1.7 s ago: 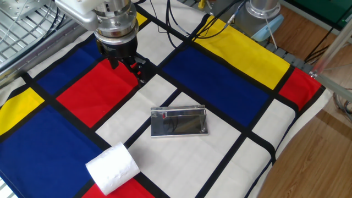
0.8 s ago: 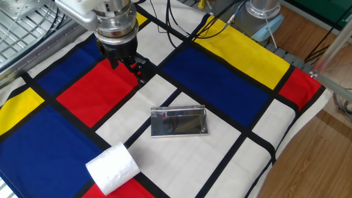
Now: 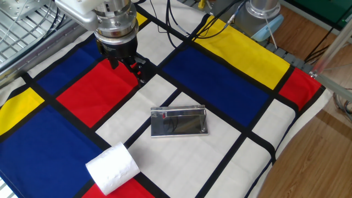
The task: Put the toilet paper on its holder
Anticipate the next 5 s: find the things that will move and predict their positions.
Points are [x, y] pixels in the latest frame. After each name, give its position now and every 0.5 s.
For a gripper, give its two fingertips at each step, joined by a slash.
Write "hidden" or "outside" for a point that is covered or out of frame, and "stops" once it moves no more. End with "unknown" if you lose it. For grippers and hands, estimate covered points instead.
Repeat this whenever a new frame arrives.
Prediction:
black two-finger gripper: [114, 68]/[141, 86] [114, 68]/[141, 86] [114, 68]/[141, 86] [114, 68]/[141, 86] [115, 69]/[140, 86] [118, 73]/[138, 86] [122, 77]/[142, 89] [125, 80]/[145, 92] [126, 83]/[147, 95] [122, 87]/[144, 99] [122, 89]/[143, 102]

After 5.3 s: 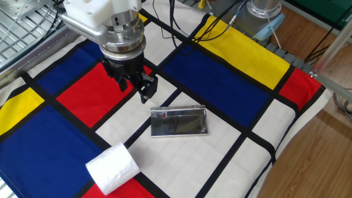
black two-finger gripper: [123, 91]/[144, 103] [126, 88]/[146, 99] [126, 86]/[146, 97] [128, 85]/[147, 96] [129, 85]/[148, 96] [131, 85]/[149, 96] [131, 85]/[148, 96] [132, 86]/[149, 96] [134, 89]/[150, 98] [129, 95]/[142, 103] [129, 98]/[144, 108]

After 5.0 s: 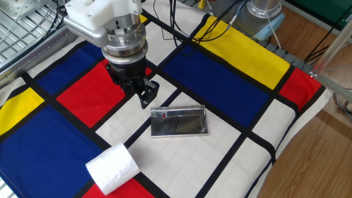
black two-finger gripper: [129, 98]/[144, 108] [130, 99]/[145, 109] [127, 105]/[143, 115] [117, 115]/[133, 127] [108, 120]/[124, 132] [105, 121]/[122, 133] [103, 124]/[120, 136] [98, 129]/[116, 141] [93, 131]/[110, 144] [90, 130]/[107, 142] [91, 137]/[108, 150]

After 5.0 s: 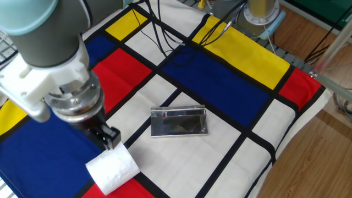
black two-finger gripper: [91, 137]/[108, 150] [92, 151]/[108, 163] [94, 155]/[110, 167] [94, 156]/[110, 168] [95, 156]/[111, 168] [95, 156]/[111, 168] [95, 156]/[111, 168] [93, 157]/[108, 170] [93, 157]/[108, 170] [93, 157]/[108, 170] [94, 162]/[109, 175]

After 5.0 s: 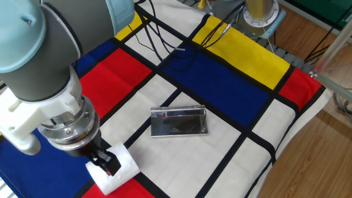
black two-finger gripper: [94, 162]/[109, 175] [94, 162]/[109, 175] [89, 166]/[103, 180] [90, 168]/[102, 184] [91, 168]/[104, 183] [93, 168]/[106, 183] [96, 168]/[108, 183] [97, 167]/[110, 182] [99, 169]/[112, 184] [103, 166]/[116, 180] [101, 161]/[113, 174]

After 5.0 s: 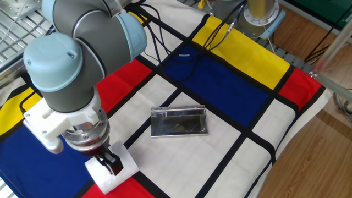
black two-finger gripper: [101, 161]/[113, 174] [102, 161]/[114, 174] [103, 162]/[116, 175] [103, 162]/[116, 175] [103, 162]/[115, 175] [103, 162]/[115, 175] [104, 162]/[117, 175] [106, 163]/[118, 176] [107, 166]/[120, 180] [104, 163]/[117, 176] [103, 163]/[115, 177]

